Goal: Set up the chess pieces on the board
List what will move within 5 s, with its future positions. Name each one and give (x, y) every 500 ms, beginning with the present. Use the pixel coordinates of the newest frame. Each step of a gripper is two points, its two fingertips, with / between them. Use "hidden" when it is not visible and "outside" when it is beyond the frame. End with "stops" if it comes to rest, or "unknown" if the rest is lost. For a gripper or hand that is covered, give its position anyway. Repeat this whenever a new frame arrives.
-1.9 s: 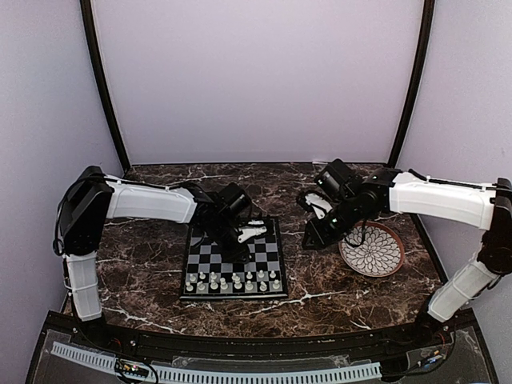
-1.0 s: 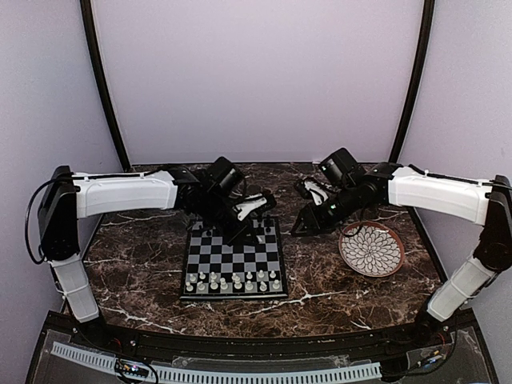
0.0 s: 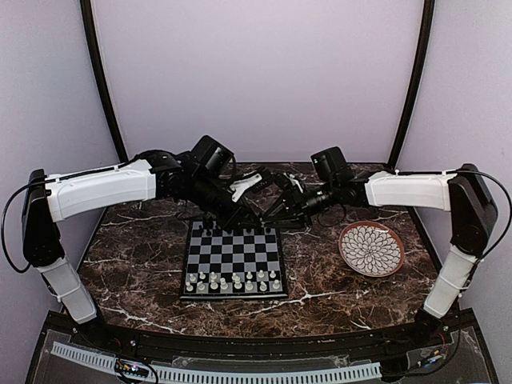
white chess pawn: (262, 219) (262, 217) (262, 206) (240, 211) (198, 238) (204, 254) (194, 244) (174, 250) (170, 242) (172, 245) (170, 250)
robot's left gripper: (259, 225)/(260, 226) (259, 225)/(260, 227) (244, 201)/(253, 210) (259, 189)/(267, 195) (252, 186)/(260, 192) (188, 199)/(200, 200) (186, 240)/(197, 240) (187, 247)/(198, 246) (169, 235)/(182, 237) (167, 224)/(180, 225) (174, 240)/(184, 239)
robot's right gripper: (263, 219)/(267, 226) (262, 220)/(263, 223) (266, 208)/(266, 211) (274, 186)/(274, 187) (281, 184)/(281, 184) (283, 164)/(284, 169) (297, 206)/(301, 209) (304, 211)/(308, 214) (304, 213)/(309, 215) (305, 219)/(310, 221) (306, 220)/(311, 222)

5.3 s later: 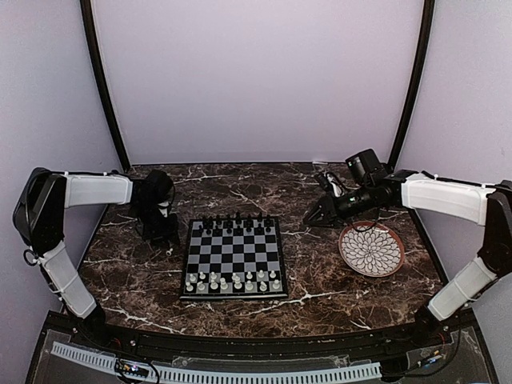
white chess pawn: (170, 251) (168, 246) (174, 239) (177, 240) (174, 241) (174, 241) (176, 240) (175, 241) (175, 241) (190, 197) (199, 175)
robot's left gripper: (170, 247)/(179, 244) (168, 250)/(178, 248) (174, 234)/(186, 236) (173, 240)/(183, 240) (172, 242)/(181, 242) (173, 240)/(181, 240) (176, 238)/(182, 238) (175, 239)/(181, 240) (176, 240)/(180, 240) (189, 188)/(193, 184) (201, 178)/(202, 173)
robot's right gripper: (304, 222)/(309, 223) (302, 224)/(307, 225) (300, 222)/(305, 223) (301, 225)/(305, 227) (301, 226)/(306, 228) (302, 228)/(306, 230) (301, 227)/(306, 229) (300, 226)/(304, 228) (297, 219)/(302, 221) (281, 182)/(288, 182) (227, 177)/(235, 175)

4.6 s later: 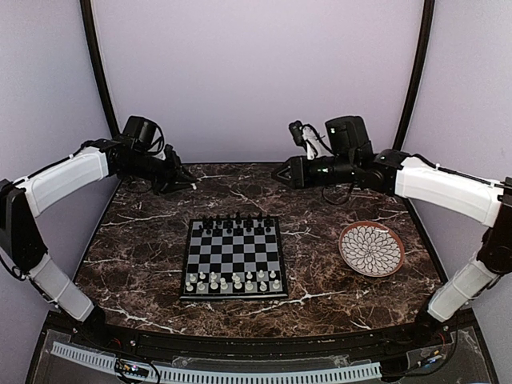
white chess pawn: (194, 186) (200, 172) (203, 166) (204, 164) (204, 164) hidden (204, 209) (221, 263) (224, 275) stops
robot's left gripper: (193, 185)/(196, 181) (201, 174)/(202, 169) (206, 169)/(206, 163) (205, 167)/(206, 161) (205, 168)/(206, 162) (203, 171)/(205, 159) (159, 172)/(172, 163) (149, 194)/(163, 188) (151, 197)/(164, 191) stops
robot's right gripper: (271, 176)/(278, 175) (221, 177)/(230, 174) (206, 170)/(217, 167) (204, 171)/(212, 169) (203, 168)/(210, 167) (204, 166)/(206, 166) (205, 215)/(206, 214) (223, 266)/(224, 265) (226, 274)/(227, 273) (227, 278)/(228, 277) (225, 279)/(230, 276)

